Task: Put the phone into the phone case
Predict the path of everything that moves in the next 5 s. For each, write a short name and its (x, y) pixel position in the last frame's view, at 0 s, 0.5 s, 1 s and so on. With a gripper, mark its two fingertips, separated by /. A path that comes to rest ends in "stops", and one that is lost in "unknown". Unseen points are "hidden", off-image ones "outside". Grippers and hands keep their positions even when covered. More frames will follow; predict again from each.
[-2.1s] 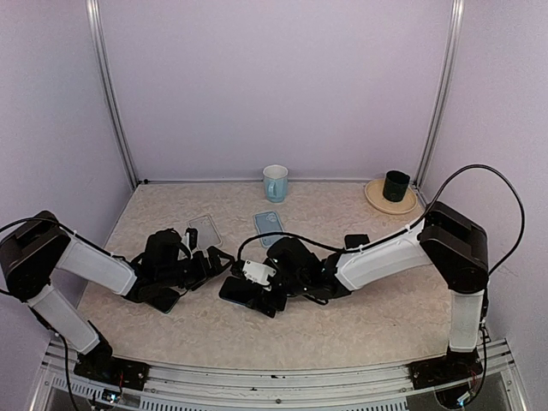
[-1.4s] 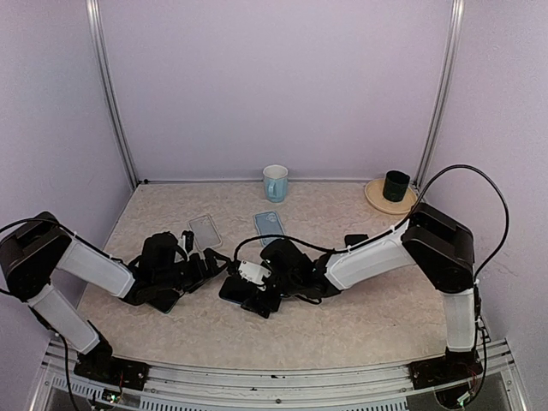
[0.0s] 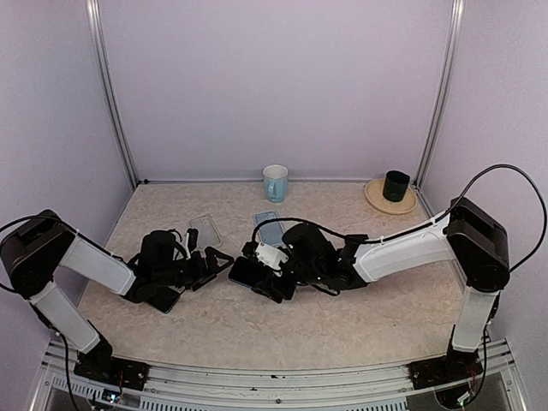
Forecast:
black phone: (261, 278) (268, 282) (269, 280) (270, 278) (271, 272) (271, 261) (276, 246) (280, 240) (282, 241) stops
robot's left gripper: (216, 274)/(233, 260) (243, 271)/(253, 263) (254, 266)/(258, 262) (257, 263)/(258, 263) (257, 262)/(258, 261) (255, 246)/(255, 245) (259, 232)/(259, 231) (263, 227)/(263, 226) (267, 229)/(267, 228) (267, 229)/(267, 226) (255, 236)/(256, 225)
robot's right gripper: (254, 289)/(265, 266) (262, 295)/(272, 270) (263, 293)/(274, 267) (264, 290)/(276, 265) (262, 274)/(282, 244) (288, 249)/(308, 235) (294, 240)/(305, 237) (289, 243)/(292, 245) stops

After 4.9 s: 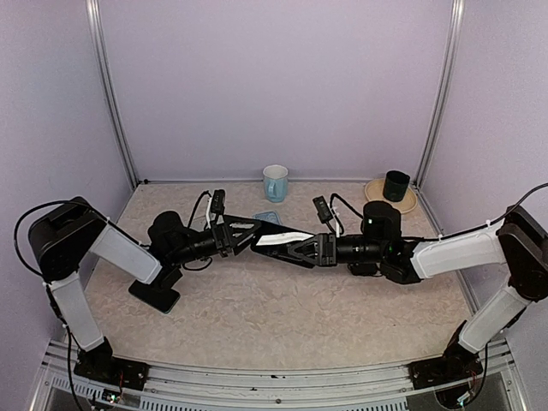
black phone: (284, 243) (289, 230) (286, 230) (294, 230) (303, 228) (304, 225) (285, 223) (286, 228) (283, 226) (280, 224) (285, 234)
light blue phone case: (271, 229) (271, 229) (271, 229) (275, 230) (280, 231) (284, 231) (284, 231) (284, 231) (284, 231) (284, 232) (282, 237)
robot's left gripper: (259, 232)/(259, 223) (243, 242)/(244, 231) (234, 249)/(237, 239) (233, 249)/(236, 239) (234, 252)/(237, 241) (236, 250)/(239, 239) (235, 253)/(238, 242) stops
robot's right gripper: (289, 251)/(289, 251) (287, 234)/(288, 234) (283, 235)/(284, 234) (295, 238)/(297, 237) (309, 235)/(310, 235) (308, 225)/(309, 224) (288, 223)/(290, 222) (290, 232)/(291, 231) (287, 231)/(288, 230) (284, 228)/(285, 227) (288, 237)/(289, 236)

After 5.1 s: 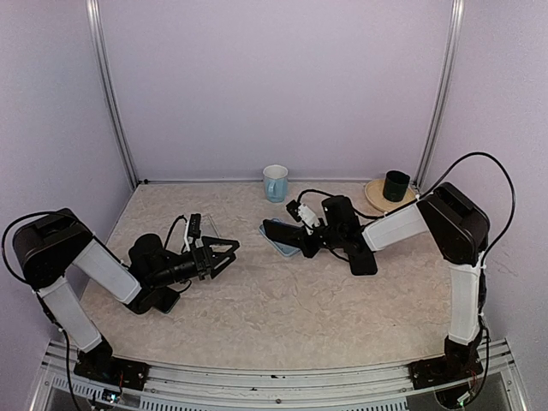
black phone: (285, 235) (280, 248) (284, 249) (290, 249) (290, 251) (289, 253) (287, 255) (285, 257) (284, 262) (282, 265) (280, 265)
light blue phone case: (282, 237) (270, 252) (264, 264) (262, 269) (262, 269) (262, 269) (268, 270) stops
robot's left gripper: (234, 256)/(238, 244) (236, 256)/(239, 245) (232, 246)/(244, 233) (219, 252)/(240, 242) (226, 262)/(247, 254) (232, 264)/(251, 256) (239, 265)/(256, 256) (243, 268)/(260, 259) stops
robot's right gripper: (288, 239)/(289, 239) (283, 253)/(284, 252) (285, 264)/(286, 263) (295, 254)/(296, 254) (292, 254)/(293, 255) (291, 257)/(292, 258) (285, 256)/(286, 257) (287, 260)/(288, 261) (286, 266)/(287, 266) (283, 268)/(284, 268) (281, 269)/(281, 270)

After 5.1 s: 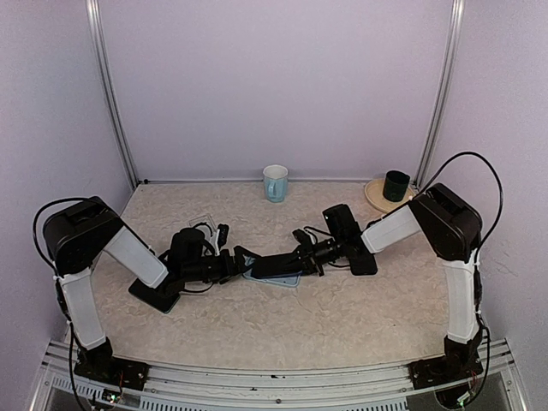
black phone: (280, 265) (277, 265) (274, 265) (273, 265) (272, 266) (272, 266) (272, 263) (275, 261) (272, 264) (270, 267) (266, 270)
robot's left gripper: (244, 269)/(261, 260) (245, 267)/(261, 258) (246, 265)/(262, 256) (246, 264)/(262, 254) (244, 266)/(260, 256) (243, 269)/(260, 259) (244, 273)/(260, 262) (248, 272)/(260, 261) (253, 267)/(261, 257) (258, 271)/(264, 263) (258, 272)/(262, 267)
robot's right gripper: (281, 269)/(281, 270) (279, 268)/(279, 269) (276, 268)/(276, 269) (275, 268)/(275, 269) (274, 269)/(275, 270) (274, 270)/(275, 271) (274, 264)/(274, 265) (277, 268)/(277, 268) (276, 272)/(276, 272) (272, 272)/(272, 273) (270, 275)/(270, 276)

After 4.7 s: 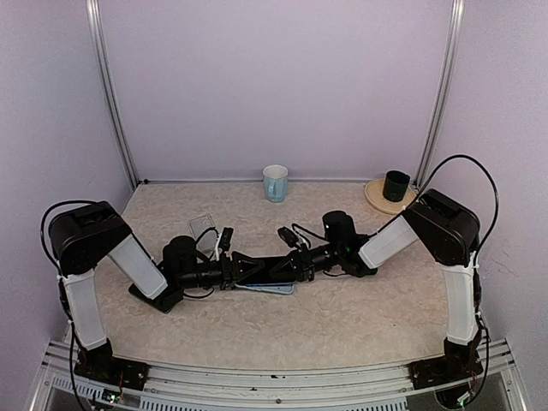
light blue phone case: (265, 279) (264, 278) (265, 277) (265, 275) (266, 274) (266, 273) (269, 272) (271, 271) (273, 272) stops
robot's right gripper: (271, 275)/(271, 276) (270, 276)/(270, 276) (271, 275)/(271, 277) (274, 273)/(276, 276) (283, 266)/(287, 269) (295, 256)/(300, 259) (305, 255)/(309, 257) (312, 263)/(311, 264) (311, 266)/(306, 265) (305, 272)/(301, 273) (303, 274)/(302, 274)

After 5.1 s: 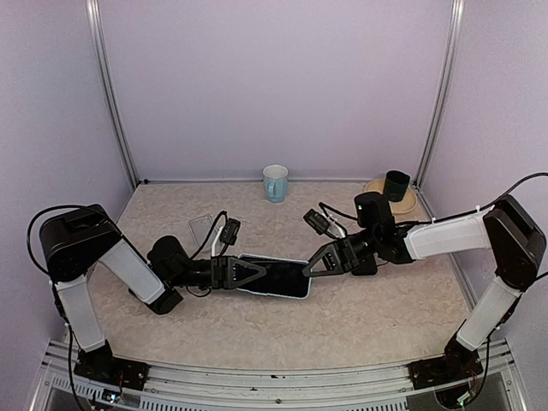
black phone: (274, 277) (273, 275) (271, 274) (269, 274) (267, 272) (265, 268) (264, 266) (263, 267) (262, 273) (264, 275) (267, 276)
light blue phone case: (274, 277) (273, 275) (271, 274) (269, 274) (267, 272) (265, 268) (264, 266) (263, 267) (262, 273) (264, 275) (267, 277)
robot's left gripper: (267, 271)/(266, 272) (267, 268)/(266, 269) (268, 266)/(268, 266) (265, 265)/(265, 265) (259, 261)/(258, 261) (258, 259)/(257, 259) (257, 258)/(256, 258) (257, 260)/(257, 260) (257, 265)/(257, 265) (261, 269)/(262, 269) (262, 270)/(263, 270)
robot's right gripper: (303, 274)/(301, 274) (300, 270)/(300, 270) (303, 267)/(303, 267) (305, 261)/(305, 262) (305, 267)/(304, 268) (297, 278)/(296, 279) (293, 277)/(293, 277) (295, 273)/(298, 271) (303, 268)/(313, 246) (292, 286)/(301, 250) (272, 293)/(279, 252)

